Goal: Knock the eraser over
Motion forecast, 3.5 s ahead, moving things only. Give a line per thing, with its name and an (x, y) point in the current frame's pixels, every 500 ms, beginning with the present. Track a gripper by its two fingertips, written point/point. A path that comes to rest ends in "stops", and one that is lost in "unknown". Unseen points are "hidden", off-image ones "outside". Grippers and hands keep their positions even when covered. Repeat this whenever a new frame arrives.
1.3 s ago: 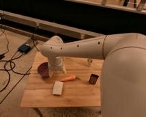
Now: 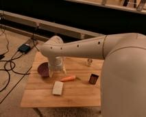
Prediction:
black rectangular eraser: (94, 79) (94, 79) (94, 79) (94, 79) (94, 79) (94, 79) (94, 78) (95, 75)
robot's right gripper: (52, 78)/(66, 76) (52, 78)/(66, 76) (52, 78)/(66, 76) (58, 80)/(72, 80) (70, 82)/(83, 84) (79, 83)/(92, 86) (83, 77)/(96, 80) (81, 73)/(94, 75)

